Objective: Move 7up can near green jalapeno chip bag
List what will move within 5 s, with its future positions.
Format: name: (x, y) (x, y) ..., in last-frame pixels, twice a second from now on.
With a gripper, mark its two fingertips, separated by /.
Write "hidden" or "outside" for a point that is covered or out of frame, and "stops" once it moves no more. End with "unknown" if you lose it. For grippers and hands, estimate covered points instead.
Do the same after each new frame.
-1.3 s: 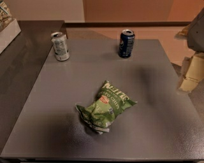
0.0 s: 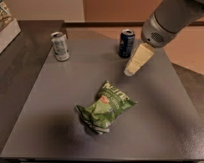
silver 7up can: (61, 46) (61, 46) (61, 46) (61, 46) (61, 46) (61, 46) (61, 46) (59, 47) (59, 47) (63, 46) (72, 47)
robot gripper with beige fingers: (127, 74)/(142, 39) (107, 64)/(124, 33) (86, 58)/(105, 29) (70, 55)/(88, 28) (56, 54)/(74, 28) (48, 55)/(65, 30) (44, 59)/(61, 33) (48, 54)/(59, 40) (52, 50)/(60, 41) (57, 49)/(65, 40) (67, 51)/(73, 40)

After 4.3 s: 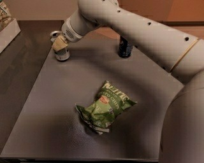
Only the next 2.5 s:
silver 7up can: (60, 46) (69, 47) (78, 52) (86, 58) (91, 64) (92, 69)
robot gripper with beige fingers: (54, 49)/(62, 39) (63, 50)/(70, 40) (74, 55)/(80, 43) (83, 62)/(88, 47) (90, 69)/(94, 52) (91, 74)/(95, 56)

